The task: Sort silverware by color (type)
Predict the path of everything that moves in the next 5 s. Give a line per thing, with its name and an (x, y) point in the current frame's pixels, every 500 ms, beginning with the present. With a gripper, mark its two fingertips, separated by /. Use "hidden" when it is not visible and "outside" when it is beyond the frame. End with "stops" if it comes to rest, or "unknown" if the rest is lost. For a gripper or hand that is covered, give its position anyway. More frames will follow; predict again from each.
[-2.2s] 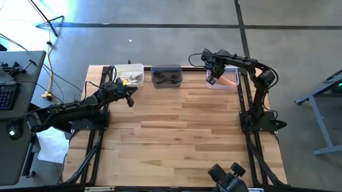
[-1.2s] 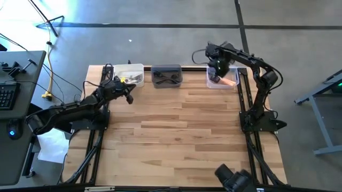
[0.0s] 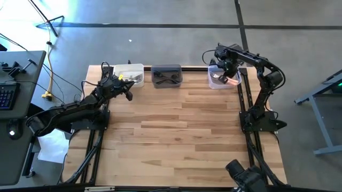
clear plastic container: (224, 77) (224, 77) (224, 77) (224, 77) (225, 77) (226, 77) (226, 77) (224, 77) (221, 77) (217, 78) (214, 79)
orange-handled utensil: (226, 78) (226, 78) (226, 78) (226, 78) (226, 79) (227, 79) (227, 79) (225, 79) (222, 80) (218, 81) (214, 83)
orange-handled utensil: (224, 80) (224, 80) (224, 80) (224, 80) (224, 80) (225, 80) (225, 80) (224, 80) (220, 81) (216, 83) (213, 84)
robot's right gripper: (232, 78)/(232, 78) (225, 80)/(228, 76) (224, 81)/(226, 78) (224, 80)/(226, 78) (225, 80)/(226, 79) (226, 76)/(226, 76) (224, 81)/(227, 78) (224, 80)/(225, 79) (225, 77)/(226, 76) (221, 74)/(221, 73) (215, 67)/(216, 67)

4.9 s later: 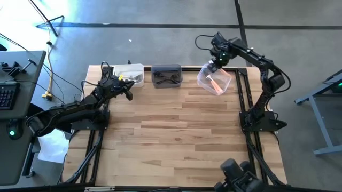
clear plastic container: (214, 79) (214, 79) (214, 76) (212, 78) (212, 77) (205, 76) (198, 76) (198, 77) (199, 77) (200, 77) (206, 76)
orange-handled utensil: (214, 83) (214, 83) (215, 79) (213, 80) (214, 79) (207, 78) (200, 77) (200, 78) (202, 77) (203, 77) (209, 77)
orange-handled utensil: (213, 84) (213, 84) (213, 81) (212, 82) (212, 81) (205, 79) (198, 79) (198, 79) (200, 79) (201, 79) (207, 79)
robot's left gripper: (134, 82)/(135, 82) (134, 82)/(135, 82) (134, 82)/(135, 82) (134, 82)/(135, 82) (134, 81)/(135, 81) (135, 81)/(135, 82) (143, 82)/(143, 82) stops
robot's right gripper: (217, 68)/(218, 67) (216, 79)/(217, 78) (213, 74)/(214, 74) (213, 75)/(216, 73) (214, 93)/(214, 92) (221, 85)/(221, 85) (205, 79)/(205, 79) (208, 74)/(208, 74) (219, 71)/(219, 71) (210, 69)/(210, 69) (219, 72)/(219, 72)

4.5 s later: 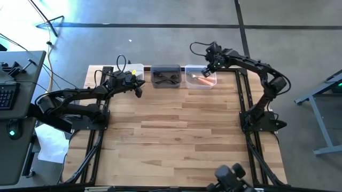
clear plastic container: (200, 77) (206, 76) (210, 76) stops
orange-handled utensil: (203, 77) (209, 77) (212, 77) stops
orange-handled utensil: (201, 79) (207, 79) (211, 79) stops
robot's left gripper: (145, 81)/(145, 81) (145, 82)/(145, 82) (145, 82)/(145, 82) (146, 81)/(146, 81) (146, 81)/(146, 81) (149, 82)/(149, 82) (156, 88)/(156, 88) (149, 95)/(149, 95) (142, 94)/(142, 94) (135, 89)/(135, 89) (130, 88)/(130, 88)
robot's right gripper: (210, 69)/(210, 69) (219, 72)/(219, 72) (223, 67)/(223, 67) (201, 58)/(201, 58) (202, 63)/(202, 63) (193, 67)/(193, 67) (197, 86)/(197, 86) (209, 92)/(209, 92) (216, 86)/(216, 86) (221, 84)/(221, 84) (220, 86)/(220, 86)

